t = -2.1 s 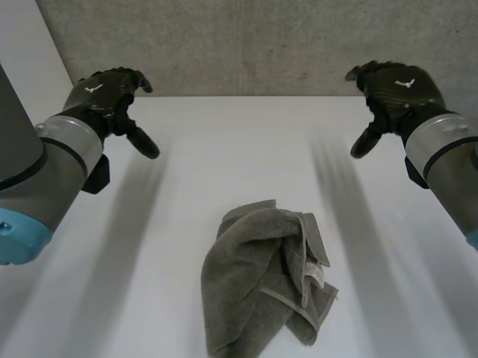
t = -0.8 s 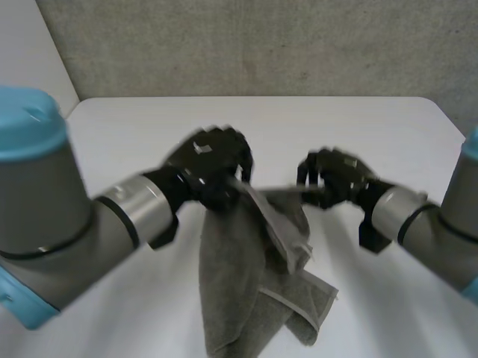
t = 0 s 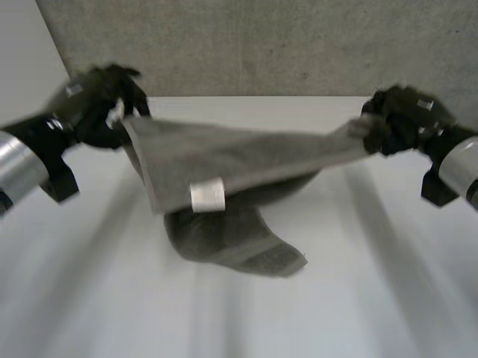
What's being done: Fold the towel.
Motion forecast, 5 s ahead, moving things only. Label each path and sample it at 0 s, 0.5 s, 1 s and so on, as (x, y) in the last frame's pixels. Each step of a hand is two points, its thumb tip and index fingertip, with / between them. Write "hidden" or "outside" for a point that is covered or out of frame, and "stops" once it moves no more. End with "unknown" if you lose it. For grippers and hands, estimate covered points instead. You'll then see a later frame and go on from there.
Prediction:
gray towel: (235, 183) (273, 205) (258, 220) (258, 220) (252, 219) (238, 203) (230, 183) (228, 192) (239, 222) stops
left robot hand: (122, 139)/(146, 116) (236, 230)/(270, 144) (205, 197)/(235, 122) (191, 203)/(221, 160) (192, 200)/(208, 178) (173, 172)/(187, 152) (166, 155)/(179, 131) (191, 217)/(208, 191) (193, 242)/(217, 177) (194, 241)/(238, 195) (194, 258)/(241, 222)
right robot hand: (371, 143)/(366, 117) (389, 133)/(381, 118) (362, 206)/(340, 136) (286, 277)/(257, 214) (288, 255)/(268, 219) (312, 185)/(292, 153) (318, 150)/(297, 122) (332, 208)/(314, 184) (344, 250)/(308, 185) (348, 295)/(307, 225) (356, 291)/(315, 223)

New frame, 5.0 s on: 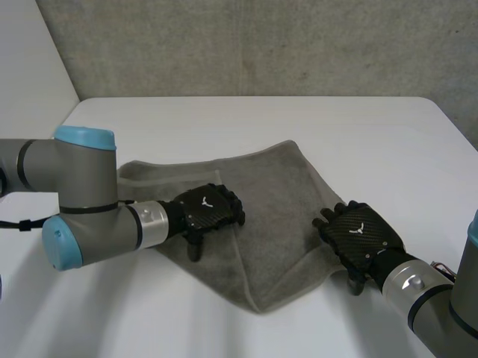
gray towel: (239, 222) (239, 222) (239, 222) (239, 222) (239, 222) (238, 221) (235, 216) (232, 213) (235, 200) (224, 63) (237, 154)
left robot hand: (194, 258)/(241, 222) (199, 257)/(231, 236) (205, 249)/(235, 231) (210, 261)/(243, 239) (207, 253)/(233, 239) (194, 248)/(217, 236) (166, 246)/(191, 227) (160, 254)/(180, 231) (107, 174)/(131, 145) outside (166, 238)/(180, 217)
right robot hand: (356, 291)/(315, 223) (355, 293)/(315, 225) (354, 295)/(314, 227) (355, 296)/(314, 228) (355, 297)/(315, 229) (354, 297)/(315, 230) (353, 299)/(313, 233) (345, 263)/(320, 230) (366, 201)/(334, 169) outside (337, 236)/(312, 207)

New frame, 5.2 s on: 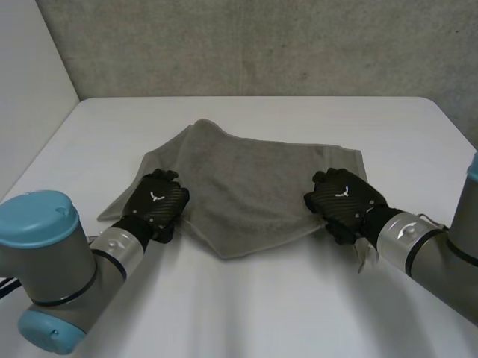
gray towel: (243, 190) (243, 192) (243, 192) (243, 192) (250, 183) (253, 209) (265, 222) (273, 213) (273, 207) (273, 211) (271, 212)
left robot hand: (166, 238)/(180, 217) (155, 256)/(172, 222) (147, 254)/(164, 222) (149, 249)/(163, 225) (143, 227)/(156, 206) (108, 201)/(124, 174) (128, 195)/(143, 172) (154, 181)/(168, 162) (160, 175)/(175, 144) (165, 186)/(182, 135) (163, 190)/(180, 134)
right robot hand: (337, 236)/(312, 207) (348, 234)/(325, 205) (348, 238)/(326, 209) (347, 240)/(325, 210) (366, 232)/(344, 205) (391, 218)/(361, 191) (382, 204)/(355, 179) (368, 190)/(346, 165) (372, 191)/(351, 154) (382, 202)/(357, 149) (388, 218)/(361, 156)

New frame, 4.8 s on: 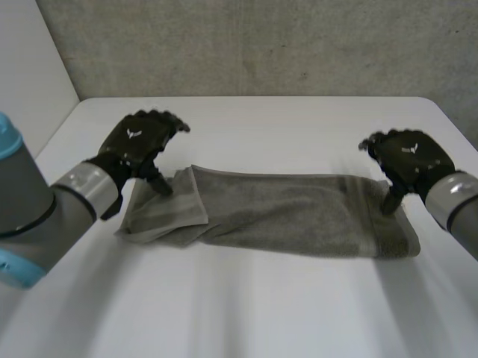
gray towel: (273, 213) (269, 212) (266, 212) (262, 210) (258, 208) (258, 210) (258, 210) (258, 210) (260, 208) (263, 207) (270, 209)
left robot hand: (168, 192)/(187, 129) (156, 187)/(170, 141) (143, 183)/(153, 152) (129, 177)/(135, 160) (118, 172)/(124, 150) (126, 197)/(131, 151) (126, 233)/(135, 207) (122, 226)/(135, 205) (127, 228)/(138, 207) (131, 234)/(142, 210) (131, 238)/(141, 210)
right robot hand: (388, 210)/(361, 146) (389, 230)/(361, 171) (391, 250)/(361, 196) (393, 266)/(361, 216) (393, 266)/(361, 215) (396, 264)/(364, 213) (401, 261)/(373, 216) (395, 255)/(373, 221) (398, 244)/(379, 215) (406, 233)/(390, 206) (427, 226)/(411, 199)

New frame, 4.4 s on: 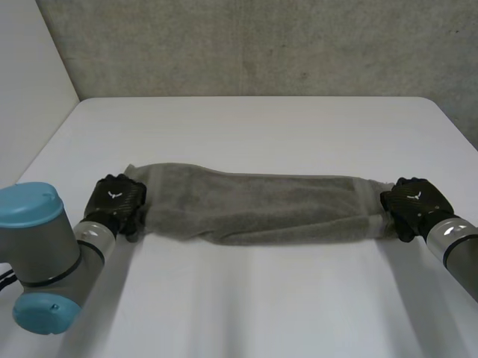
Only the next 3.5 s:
gray towel: (261, 207) (268, 209) (275, 211) (279, 212) (256, 214) (236, 217) stops
left robot hand: (131, 233)/(142, 210) (131, 237)/(141, 210) (130, 241)/(141, 209) (124, 219)/(130, 166) (123, 203)/(125, 139) (125, 196)/(123, 131) (142, 192)/(142, 124) (160, 191)/(163, 121)
right robot hand: (402, 235)/(386, 207) (423, 227)/(407, 201) (443, 220)/(428, 194) (423, 165)/(406, 136) (284, 192)/(262, 165) (189, 218)/(161, 189) (231, 206)/(194, 162) (279, 201)/(236, 145)

